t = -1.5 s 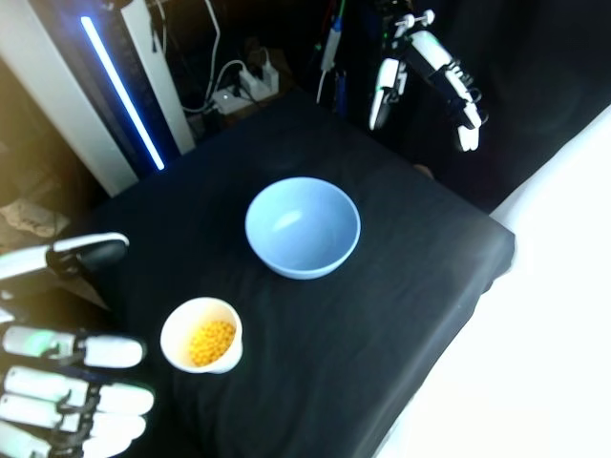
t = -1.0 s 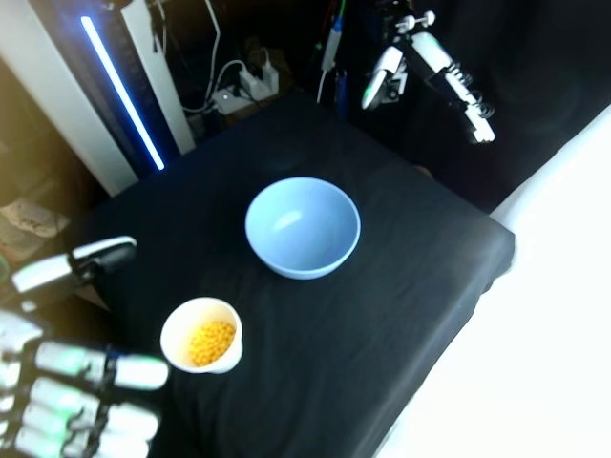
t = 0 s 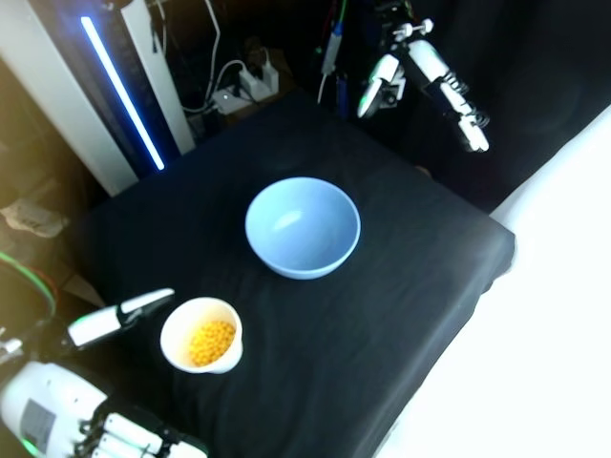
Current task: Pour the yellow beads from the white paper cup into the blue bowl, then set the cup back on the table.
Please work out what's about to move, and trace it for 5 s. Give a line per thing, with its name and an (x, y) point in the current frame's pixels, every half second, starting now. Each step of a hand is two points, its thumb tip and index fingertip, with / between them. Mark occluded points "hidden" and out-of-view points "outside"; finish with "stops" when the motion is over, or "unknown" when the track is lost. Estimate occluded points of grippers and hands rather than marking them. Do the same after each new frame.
white paper cup: (202, 337) (202, 337) (202, 337) (202, 337) (202, 339) (202, 346) (209, 332) (225, 304) (243, 279) (262, 258) (272, 243)
yellow beads: (211, 343) (211, 343) (211, 343) (211, 343) (211, 346) (213, 351) (217, 339) (230, 315) (245, 294) (262, 277) (273, 256)
left robot hand: (173, 294)/(205, 455) (190, 289)/(226, 451) (208, 284)/(247, 446) (217, 284)/(256, 442) (222, 289)/(259, 435) (227, 300)/(263, 394) (230, 289)/(272, 367) (237, 268)/(288, 335) (247, 249)/(305, 302) (259, 237)/(317, 276) (266, 229)/(321, 264)
right robot hand: (360, 115)/(476, 150) (361, 119)/(478, 151) (362, 122)/(480, 152) (361, 123)/(480, 155) (361, 124)/(481, 156) (359, 127)/(473, 160) (359, 128)/(474, 161) (358, 127)/(475, 161) (357, 127)/(476, 161) (355, 124)/(479, 160) (350, 123)/(479, 162)

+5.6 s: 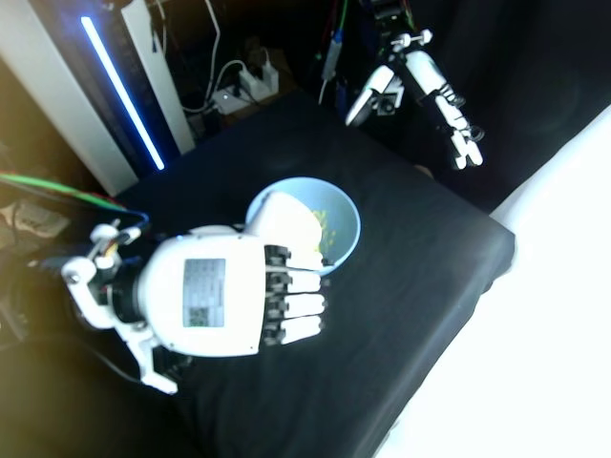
white paper cup: (278, 236) (278, 238) (278, 239) (257, 261) (236, 283) (195, 330) (180, 345) (185, 339) (188, 331) (194, 322) (221, 317)
left robot hand: (270, 225)/(323, 258) (272, 227)/(323, 259) (273, 228)/(324, 260) (255, 244)/(309, 281) (238, 260)/(294, 302) (203, 296)/(252, 343) (191, 310)/(236, 358) (193, 303)/(242, 351) (193, 289)/(251, 352) (192, 256)/(266, 375) (195, 253)/(257, 371)

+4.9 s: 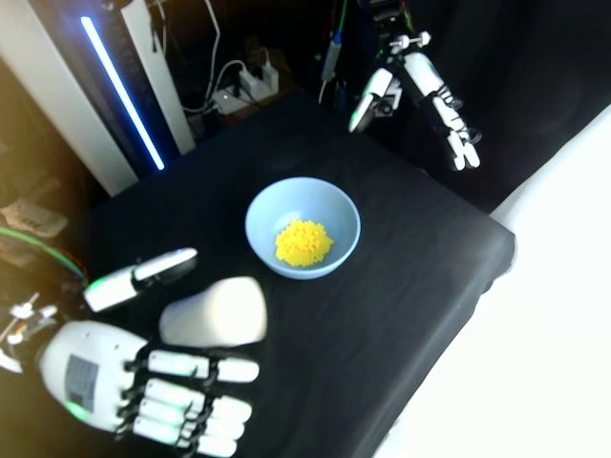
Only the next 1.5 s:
white paper cup: (216, 315) (240, 323) stops
left robot hand: (196, 254)/(258, 370) (192, 252)/(255, 372) (136, 231)/(161, 362) (92, 215)/(86, 353)
right robot hand: (351, 131)/(475, 166) (353, 133)/(473, 167) (350, 83)/(482, 116) (347, 43)/(490, 75)

